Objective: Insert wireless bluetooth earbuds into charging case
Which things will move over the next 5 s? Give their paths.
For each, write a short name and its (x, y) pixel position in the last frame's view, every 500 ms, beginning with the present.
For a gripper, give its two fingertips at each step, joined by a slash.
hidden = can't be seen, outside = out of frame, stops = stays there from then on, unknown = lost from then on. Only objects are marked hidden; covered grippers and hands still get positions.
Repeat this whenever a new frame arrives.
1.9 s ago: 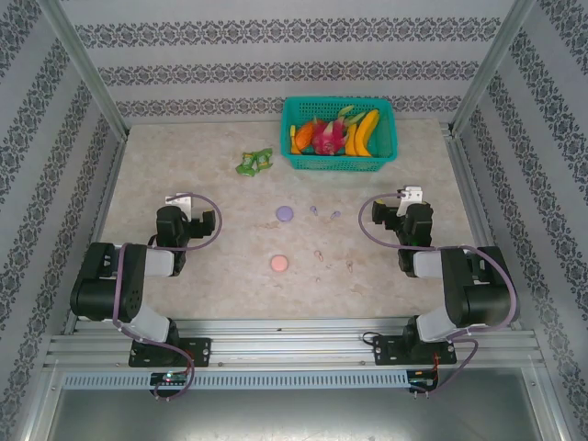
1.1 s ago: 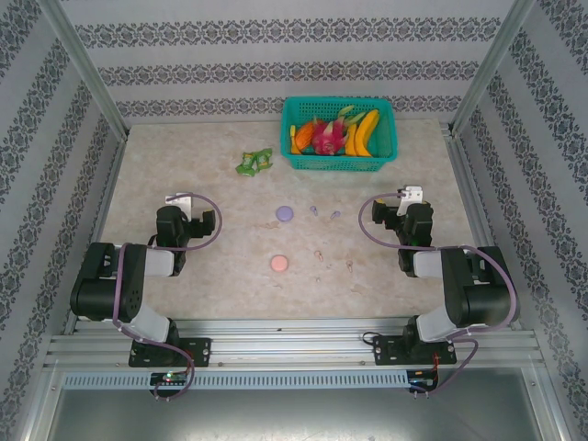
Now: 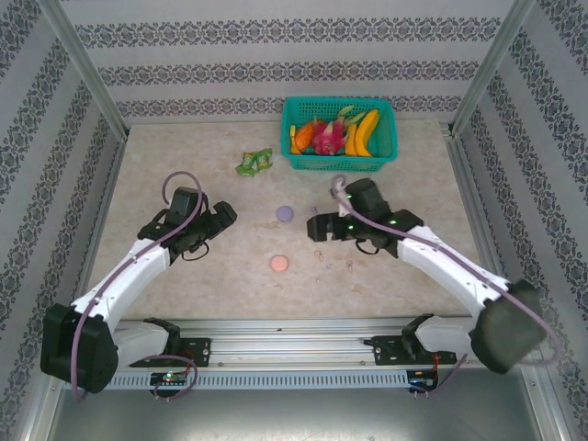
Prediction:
robot's left gripper: (205, 233)/(230, 214) (193, 227)/(217, 205) (185, 227)/(207, 203) (184, 230)/(205, 205) (185, 232)/(206, 207) (185, 231)/(206, 206) (188, 229)/(208, 205) (191, 235)/(211, 211) stops
robot's right gripper: (309, 227)/(336, 223) (279, 265)/(300, 249) (271, 273)/(287, 256) (273, 274)/(287, 257) (271, 271)/(282, 258) (270, 265)/(283, 257) (267, 251)/(291, 248) (264, 247)/(288, 239) (265, 259)/(287, 249) (268, 263)/(288, 254) (268, 263)/(285, 256)

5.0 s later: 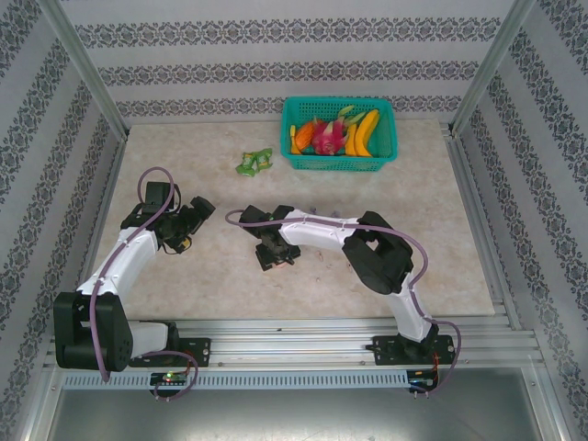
pink round charging case: (280, 259) (282, 258) (276, 238) (270, 219) (268, 211) (269, 212) (269, 212) (269, 212) (268, 211) (267, 211) (259, 201)
robot's left gripper: (191, 235)/(211, 211) (193, 234)/(212, 210) (207, 245)/(225, 223) (239, 244)/(259, 232) (250, 235)/(266, 230) (260, 223)/(272, 219) (265, 218)/(274, 214) (267, 213)/(272, 211) (268, 212)/(273, 211) (267, 213)/(271, 212) (257, 204)/(261, 203)
robot's right gripper: (268, 263)/(285, 256) (271, 260)/(285, 254) (267, 232)/(282, 233) (261, 211)/(273, 218) (260, 203)/(271, 213) (263, 207)/(273, 218) (262, 206)/(271, 218) (262, 204)/(269, 216) (262, 203)/(270, 216) (278, 186)/(288, 206) (299, 199)/(313, 209)

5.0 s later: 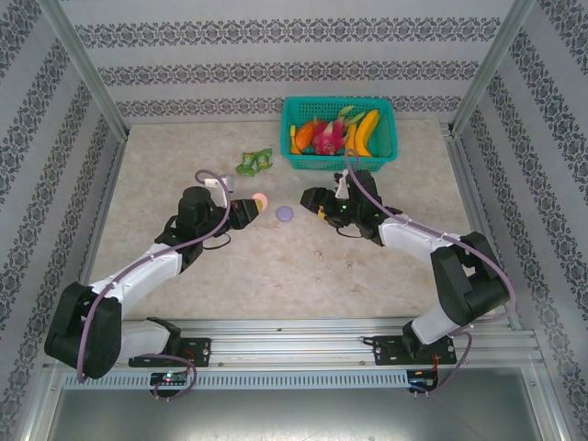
pink round charging case: (259, 201) (269, 209) stops
robot's left gripper: (257, 204)/(261, 203) (266, 211)/(269, 211) (267, 213)/(270, 213) (267, 211)/(269, 210) (268, 209)/(270, 209) (268, 208)/(271, 208) (268, 209)/(271, 208) (269, 208)/(271, 208) (269, 208)/(271, 208) (269, 208)/(271, 208) (258, 207)/(275, 205)
robot's right gripper: (299, 199)/(313, 209) (280, 210)/(290, 211) (273, 212)/(282, 213) (282, 215)/(291, 218) (286, 210)/(293, 212) (277, 210)/(283, 211) (274, 209)/(279, 210) (274, 207)/(276, 208) stops

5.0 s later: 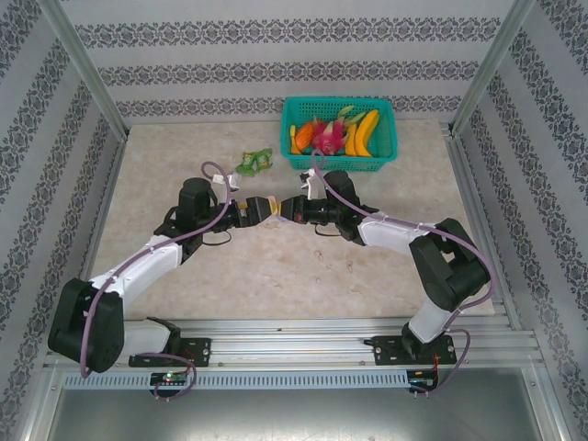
pink round charging case: (271, 206) (278, 201) (283, 207) (285, 216) (285, 214) (286, 213) (286, 212) (287, 209) (288, 210) (284, 213) (270, 202)
robot's left gripper: (258, 207)/(275, 205) (232, 167)/(263, 171) (258, 194)/(276, 201) (273, 205)/(282, 207) (276, 211)/(283, 213) (281, 212)/(286, 213) (282, 213)/(287, 214) (285, 213)/(288, 214) (286, 215)/(288, 215) (284, 219)/(286, 220) (270, 206)/(274, 208)
robot's right gripper: (275, 209)/(275, 209) (283, 198)/(283, 198) (291, 205)/(291, 205) (290, 212)/(290, 212) (289, 210)/(289, 210) (289, 208)/(289, 208) (290, 207)/(290, 207) (293, 205)/(293, 205) (293, 206)/(293, 206) (305, 197)/(315, 191) (329, 220)/(344, 221)

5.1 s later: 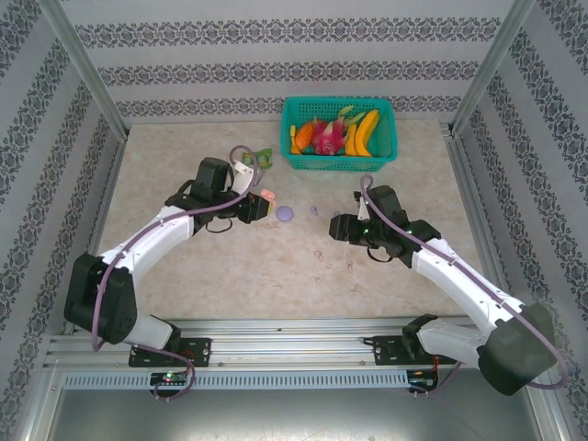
pink round charging case: (266, 199) (270, 202) (272, 200) (271, 198) (271, 198) (271, 198) (271, 198) (271, 198) (275, 197) (282, 196) (289, 194)
robot's left gripper: (268, 203)/(272, 205) (272, 207)/(276, 210) (274, 203)/(278, 207) (272, 201)/(277, 205) (273, 201)/(277, 205) (273, 200)/(277, 205) (273, 200)/(277, 205) (273, 200)/(277, 205) (273, 200)/(277, 205) (280, 202)/(284, 207) (291, 196)/(295, 201)
robot's right gripper: (330, 226)/(345, 229) (329, 242)/(345, 243) (323, 243)/(339, 243) (313, 244)/(328, 242) (310, 255)/(323, 251) (311, 256)/(322, 252) (313, 255)/(321, 252) (316, 254)/(321, 253) (318, 243)/(323, 242) (316, 203)/(321, 202) (302, 178)/(307, 176)

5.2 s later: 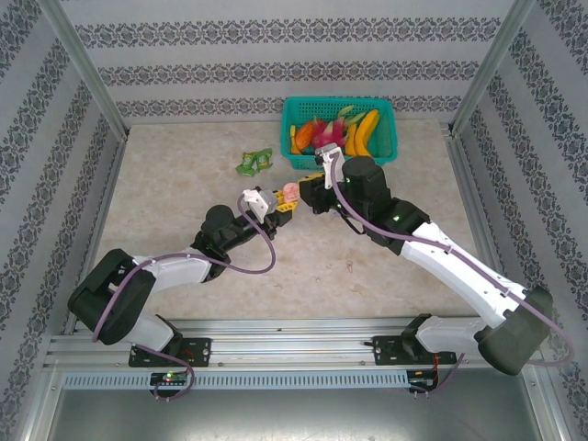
robot's right gripper: (298, 181)/(303, 179) (294, 182)/(298, 180) (292, 183)/(296, 180) (292, 187)/(295, 185) (289, 193)/(293, 190) (291, 192)/(306, 184) (337, 202)/(354, 203) (345, 257)/(361, 259) (341, 264)/(354, 264) stops

